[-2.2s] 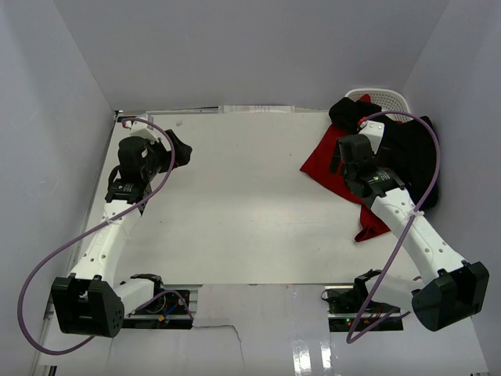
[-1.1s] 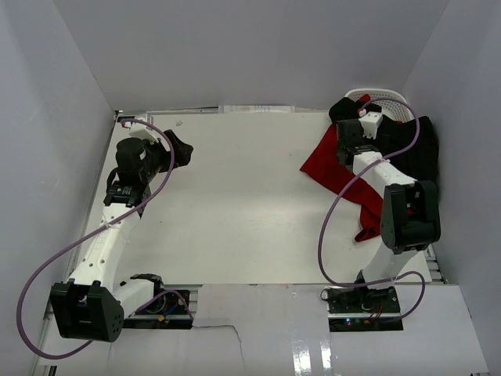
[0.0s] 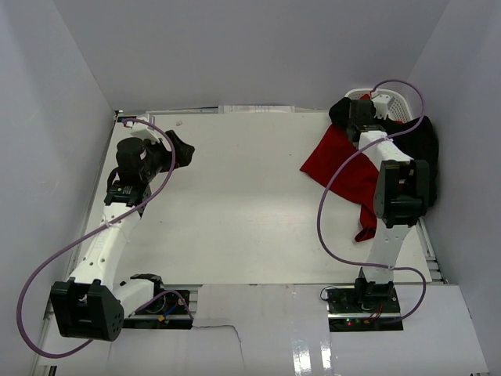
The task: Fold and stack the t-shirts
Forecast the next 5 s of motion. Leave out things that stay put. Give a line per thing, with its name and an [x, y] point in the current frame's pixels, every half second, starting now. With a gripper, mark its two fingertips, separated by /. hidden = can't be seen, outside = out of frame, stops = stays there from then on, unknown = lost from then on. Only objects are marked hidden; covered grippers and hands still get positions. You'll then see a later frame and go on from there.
black t-shirt: [394, 149] [345, 114] [296, 165] [287, 183] [259, 186] [272, 181] [275, 192] stops
robot's left gripper: [170, 151]/[193, 147] [171, 152]/[193, 147] [170, 151]/[193, 147] [170, 152]/[192, 148] [162, 153]/[185, 147] [154, 152]/[177, 144] [156, 152]/[179, 145] [164, 154]/[187, 149] [166, 155]/[189, 149] stops
robot's right gripper: [384, 139]/[384, 139] [315, 62]/[315, 62] [306, 99]/[307, 99] [290, 137]/[290, 137] [226, 168]/[226, 168] [267, 140]/[267, 140] [294, 165]/[294, 165] [306, 144]/[306, 144] [300, 155]/[323, 154] [316, 189]/[336, 191] [309, 200]/[323, 206]

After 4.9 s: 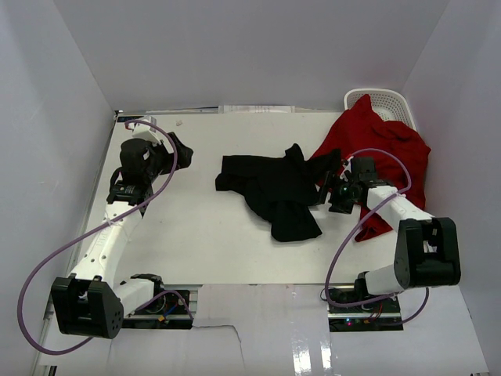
black t-shirt: [276, 190] [276, 190] [276, 190] [286, 179] [300, 165] [292, 167] [291, 165] [291, 164] [269, 161] [236, 172] [241, 220]
robot's left gripper: [169, 155]/[191, 150] [169, 155]/[191, 150] [169, 155]/[191, 150] [178, 153]/[200, 151] [224, 162]/[241, 176] [233, 163]/[244, 180] [237, 153]/[245, 165] [240, 159]/[240, 159] [210, 121]/[210, 121] [107, 109]/[107, 109] [206, 176]/[206, 176]
robot's right gripper: [312, 202]/[328, 209] [306, 199]/[318, 205] [314, 201]/[314, 201] [311, 106]/[311, 106] [320, 62]/[320, 62] [328, 70]/[328, 70] [329, 72]/[329, 72] [329, 73]/[329, 73] [348, 89]/[348, 89] [392, 103]/[392, 103] [344, 129]/[344, 129]

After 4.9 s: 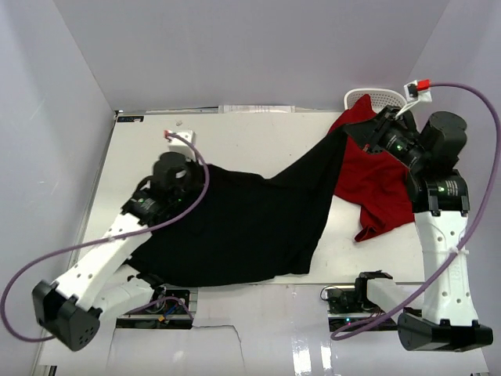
robot's left gripper: [200, 167]/[200, 167] [215, 177]/[222, 177] [216, 179]/[227, 180] [213, 209]/[225, 213] [218, 224]/[230, 229] [220, 227]/[231, 232] [218, 227]/[229, 232] [218, 224]/[229, 228] [221, 221]/[232, 225] [225, 224]/[230, 225] [222, 220]/[229, 223]
robot's right gripper: [345, 125]/[345, 125] [345, 138]/[345, 138] [342, 139]/[342, 139] [341, 141]/[341, 141] stops

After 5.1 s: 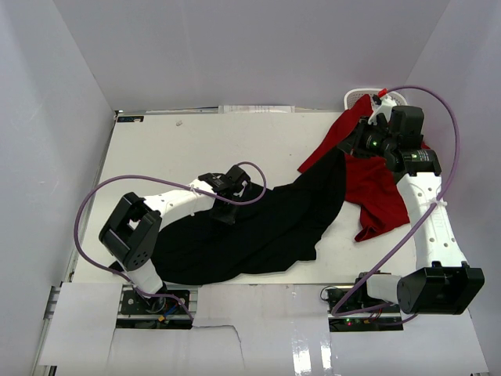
black t-shirt: [241, 226] [241, 226] [241, 226] [241, 225] [236, 220] [222, 207] [211, 192] [233, 181] [251, 198] [268, 216] [235, 261]
robot's left gripper: [221, 221]/[228, 223] [220, 223]/[228, 226] [221, 223]/[223, 223] [223, 224]/[223, 224] [191, 157]/[191, 157] [134, 140]/[134, 140] [108, 130]/[108, 130] [115, 139]/[115, 139] [109, 114]/[109, 114] [57, 98]/[57, 98] outside
robot's right gripper: [339, 144]/[339, 144] [338, 145]/[338, 145] [338, 145]/[338, 145] [338, 145]/[338, 145] [339, 133]/[339, 133] [338, 124]/[338, 124] [341, 109]/[341, 109] [398, 98]/[398, 98] [455, 125]/[455, 125] outside outside

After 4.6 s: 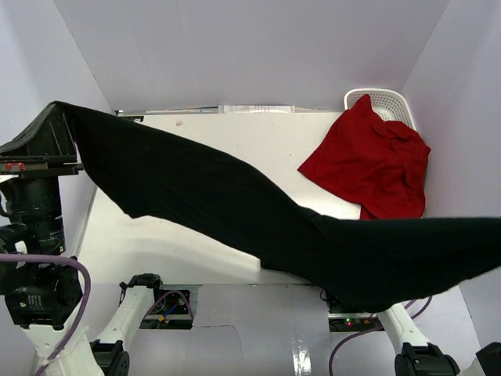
black t-shirt: [270, 218] [231, 266] [193, 314] [233, 302] [276, 260] [249, 252] [246, 249] [240, 239] [236, 229] [234, 221] [233, 220]
robot's left gripper: [54, 97]/[54, 97] outside outside [1, 116]/[1, 116] [101, 131]/[101, 131] [140, 167]/[140, 167] [155, 170]/[155, 170] [155, 156]/[155, 156] [147, 159]/[147, 159] [148, 142]/[148, 142] [152, 139]/[152, 139]
robot's right gripper: outside outside outside outside [422, 93]/[422, 93] [332, 131]/[332, 131] [301, 135]/[301, 135] [301, 123]/[301, 123] [302, 117]/[302, 117] [301, 115]/[301, 115] [303, 120]/[303, 120]

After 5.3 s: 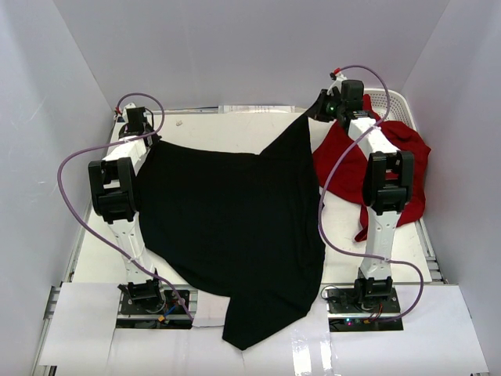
black t-shirt: [233, 220] [233, 220] [233, 219] [233, 221] [231, 223] [230, 227] [230, 230] [230, 231] [230, 232] stops
robot's left gripper: [152, 140]/[152, 140] [152, 145]/[152, 145] [151, 135]/[151, 135] [151, 144]/[151, 144] [145, 147]/[145, 147] [144, 151]/[144, 151] [142, 152]/[142, 152] [141, 155]/[141, 155] [138, 155]/[138, 155] [138, 164]/[138, 164] [138, 170]/[138, 170]
robot's right gripper: [307, 113]/[307, 113] [308, 119]/[308, 119] [309, 123]/[309, 123] [309, 128]/[309, 128] [313, 137]/[313, 137] [312, 152]/[312, 152] [313, 162]/[313, 162] [315, 164]/[315, 164] [314, 176]/[314, 176] [310, 187]/[310, 187] [304, 203]/[304, 203]

